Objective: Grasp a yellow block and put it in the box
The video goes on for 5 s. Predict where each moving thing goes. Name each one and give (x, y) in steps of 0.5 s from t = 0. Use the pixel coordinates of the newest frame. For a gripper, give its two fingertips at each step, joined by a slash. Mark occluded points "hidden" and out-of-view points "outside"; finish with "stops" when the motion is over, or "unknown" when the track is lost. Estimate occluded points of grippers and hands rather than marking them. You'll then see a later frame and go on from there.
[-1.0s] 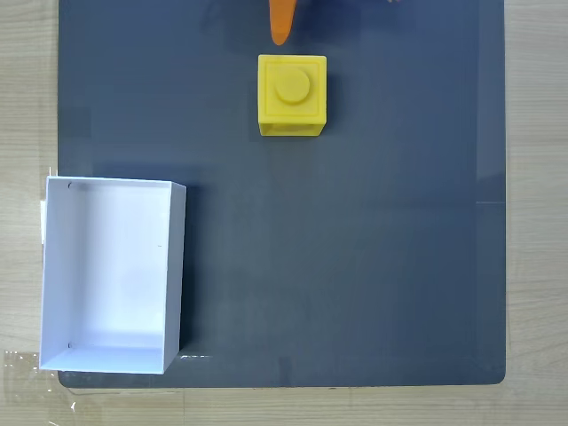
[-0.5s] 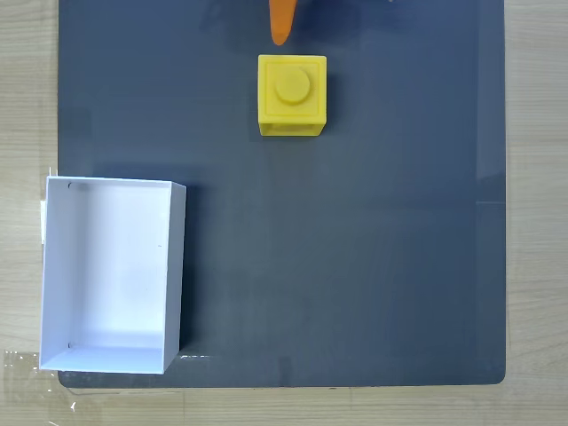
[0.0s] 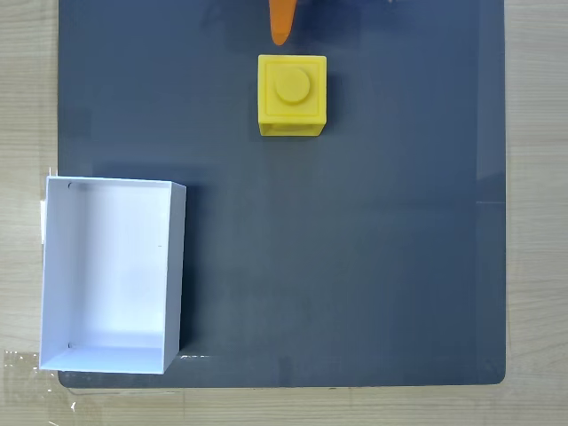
yellow block: (292, 95) (292, 95) (292, 95) (292, 95) (292, 95) (292, 95) (292, 95) (291, 93) (307, 185) (60, 305) (82, 281)
gripper: (279, 43)/(279, 44) (279, 44)/(279, 44) (290, 40)/(290, 41) (322, 46)/(322, 47) (302, 34)/(317, 82) (285, 44)/(295, 109) (285, 71)/(295, 132) (287, 75)/(294, 110) (289, 166)/(299, 204) (76, 274)/(50, 313) (89, 264)/(68, 299)

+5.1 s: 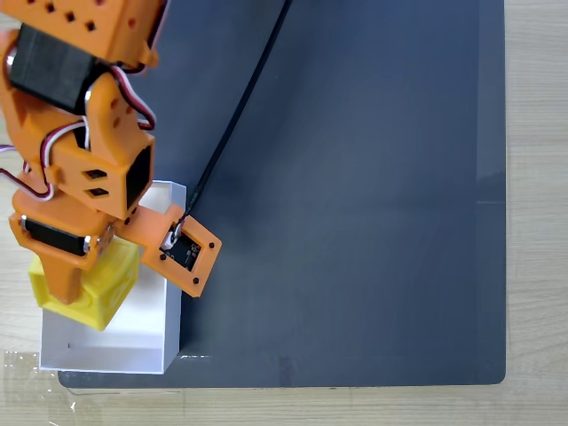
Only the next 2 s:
yellow block: (86, 276) (103, 302) (106, 296) stops
gripper: (96, 263)/(76, 297) (114, 264)/(81, 337) (107, 271)/(64, 355) (298, 22)/(298, 24) (294, 26)/(295, 27)

